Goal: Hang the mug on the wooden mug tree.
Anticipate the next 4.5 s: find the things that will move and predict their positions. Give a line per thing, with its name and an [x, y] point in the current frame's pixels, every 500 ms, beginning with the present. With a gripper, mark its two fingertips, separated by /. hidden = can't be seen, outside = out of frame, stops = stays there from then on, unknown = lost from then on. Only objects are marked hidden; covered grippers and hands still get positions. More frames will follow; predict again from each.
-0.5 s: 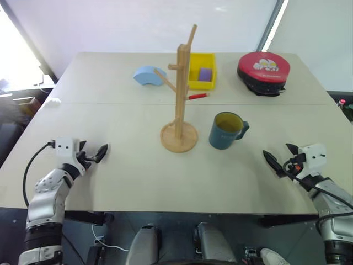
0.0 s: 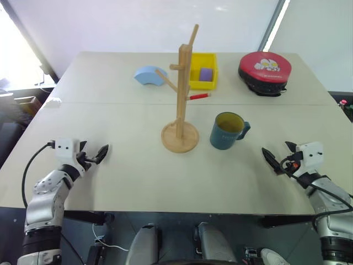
teal mug with yellow interior: [227, 130] [227, 130] [227, 130] [222, 129] [216, 131] [206, 134] [196, 120] [192, 113] [191, 116] [190, 118]
left gripper: [87, 141]/[109, 145] [125, 144]/[142, 158] [163, 148]/[175, 171] [163, 148]/[175, 172] [161, 149]/[174, 171] [158, 147]/[170, 169] [157, 135]/[168, 158] [147, 125]/[161, 148] [145, 114]/[159, 137] [120, 116]/[139, 130]
right gripper: [261, 147]/[285, 141] [250, 140]/[272, 133] [239, 133]/[260, 125] [234, 131]/[248, 125] [229, 128]/[233, 125] [222, 120]/[225, 116] [211, 103]/[213, 99] [205, 95]/[207, 91] [199, 100]/[202, 89] [232, 110]/[240, 102]

